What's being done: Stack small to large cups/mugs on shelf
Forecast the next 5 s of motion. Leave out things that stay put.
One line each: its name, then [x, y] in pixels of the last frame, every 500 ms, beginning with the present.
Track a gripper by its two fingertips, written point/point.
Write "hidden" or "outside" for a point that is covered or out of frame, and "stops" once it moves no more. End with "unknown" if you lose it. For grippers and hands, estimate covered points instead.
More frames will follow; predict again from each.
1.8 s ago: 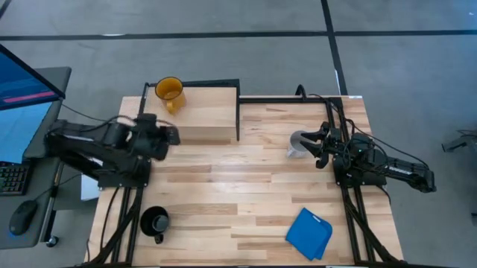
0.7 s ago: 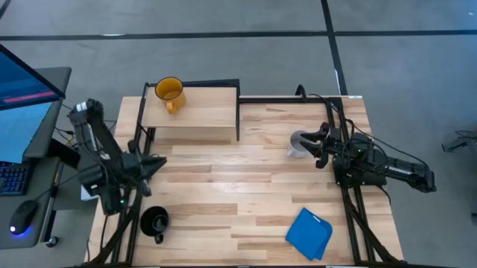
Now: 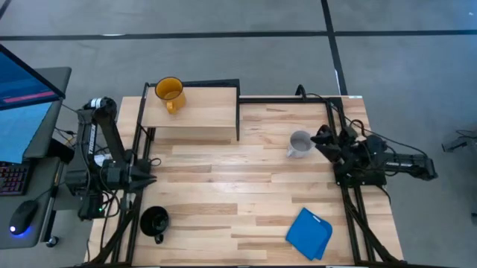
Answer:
robot's right gripper: [316, 145]/[311, 138] [325, 134]/[319, 127] [299, 125]/[299, 117] [295, 128]/[303, 126] [285, 150]/[293, 150] [274, 155]/[283, 156] [274, 152]/[283, 153] [285, 160]/[294, 161] [294, 163]/[304, 164] [284, 161]/[294, 162] [282, 164]/[292, 162]

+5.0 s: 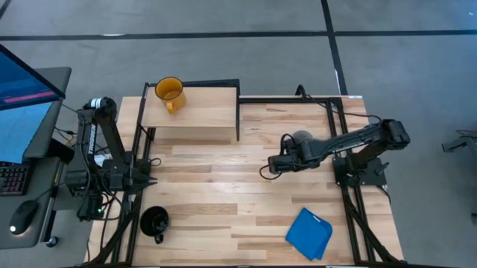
white mug: [300, 144] [300, 144] [300, 144] [300, 144] [300, 144] [300, 144] [300, 144] [300, 144] [298, 143] [295, 140] [293, 138]
robot's right gripper: [282, 164]/[292, 162] [293, 168]/[303, 167] [294, 157]/[304, 157] [295, 158]/[304, 159] [293, 156]/[303, 157] [293, 155]/[303, 157] [295, 156]/[303, 157] [295, 157]/[301, 158] [296, 159]/[301, 159] [296, 159]/[299, 159] [292, 154]/[295, 154]

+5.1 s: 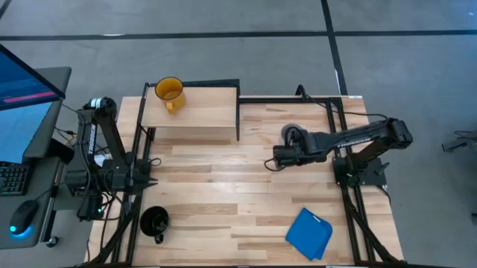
white mug: [292, 138] [276, 121] [258, 106] [240, 99] [222, 98] [209, 94] [214, 94] [219, 94] [222, 95] stops
robot's right gripper: [292, 153]/[295, 153] [283, 137]/[286, 136] [259, 124]/[262, 124] [249, 114]/[251, 114] [223, 114]/[226, 114] [210, 113]/[214, 112] [215, 110]/[218, 109] [221, 108]/[225, 108] [225, 107]/[228, 107] [226, 110]/[230, 110] [225, 111]/[230, 111]

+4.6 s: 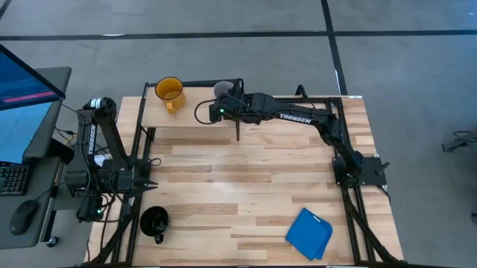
robot's right gripper: [226, 110]/[229, 110] [225, 111]/[230, 111] [221, 109]/[225, 109] [222, 106]/[227, 106] [222, 106]/[227, 106] [220, 107]/[224, 106] [219, 108]/[224, 108] [219, 109]/[223, 109] [216, 109]/[225, 108] [214, 107]/[224, 107] [217, 112]/[227, 111]

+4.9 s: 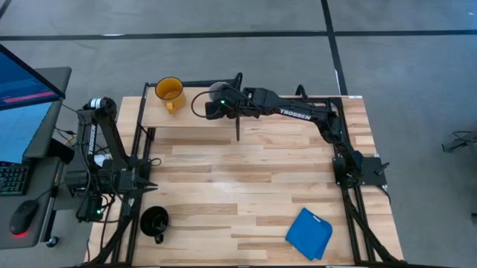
robot's right gripper: [216, 111]/[225, 110] [215, 111]/[224, 110] [214, 111]/[222, 109] [214, 110]/[222, 109] [215, 110]/[223, 109] [221, 106]/[229, 105] [223, 101]/[231, 100] [236, 92]/[245, 91] [232, 95]/[240, 95] [228, 93]/[236, 92] [226, 93]/[233, 92]

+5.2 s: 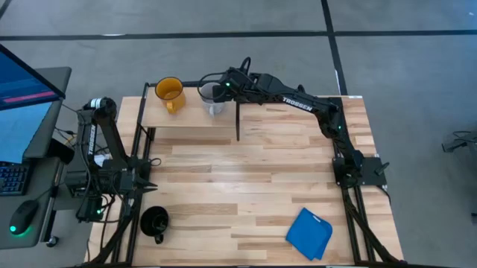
robot's left gripper: [158, 187]/[158, 189] [158, 187]/[158, 189] [158, 187]/[157, 189] [158, 187]/[157, 189] [158, 187]/[157, 189] [158, 188]/[157, 190] [158, 188]/[157, 189] [161, 179]/[161, 181] [168, 164]/[168, 166] stops
robot's right gripper: [225, 93]/[233, 93] [223, 95]/[231, 94] [219, 90]/[227, 90] [218, 92]/[226, 91] [211, 94]/[218, 93] [205, 92]/[213, 91] [222, 84]/[230, 82] [255, 104]/[264, 101] [261, 125]/[269, 121] [274, 139]/[281, 134] [278, 139]/[286, 132]

